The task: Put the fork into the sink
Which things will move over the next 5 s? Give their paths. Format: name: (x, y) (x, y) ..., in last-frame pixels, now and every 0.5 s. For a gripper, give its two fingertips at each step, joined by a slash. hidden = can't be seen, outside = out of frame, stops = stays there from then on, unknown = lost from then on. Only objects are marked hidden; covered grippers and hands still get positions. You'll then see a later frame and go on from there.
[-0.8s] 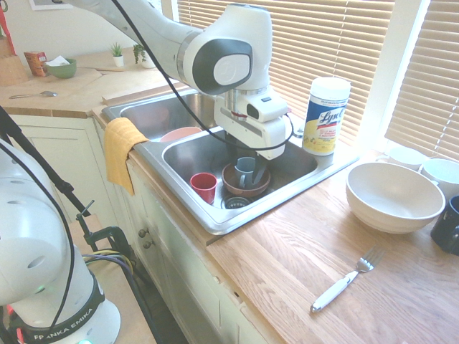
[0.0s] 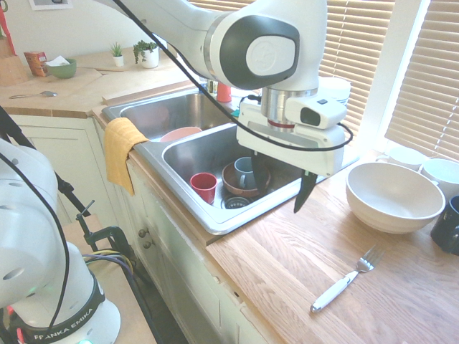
white-handled fork: (347, 279) (347, 279) (347, 279) (347, 279) (347, 279) (347, 279) (348, 270) (356, 240) (344, 197) (283, 158) (247, 167)
gripper: (297, 205)/(265, 189) (335, 255)/(297, 230) (352, 280)/(316, 250) (356, 290)/(321, 259) (360, 294)/(325, 262) (354, 288)/(332, 269) (347, 282)/(341, 276) (350, 272)/(349, 271) (349, 193)/(347, 192) (274, 147)/(273, 146) (243, 168)/(242, 168)

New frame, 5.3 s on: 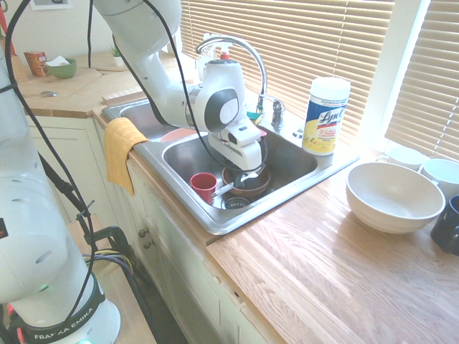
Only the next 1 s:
white-handled fork: (237, 182) (237, 191) (237, 198)
gripper: (238, 182)/(237, 181) (238, 190)/(238, 190) (236, 196)/(236, 196)

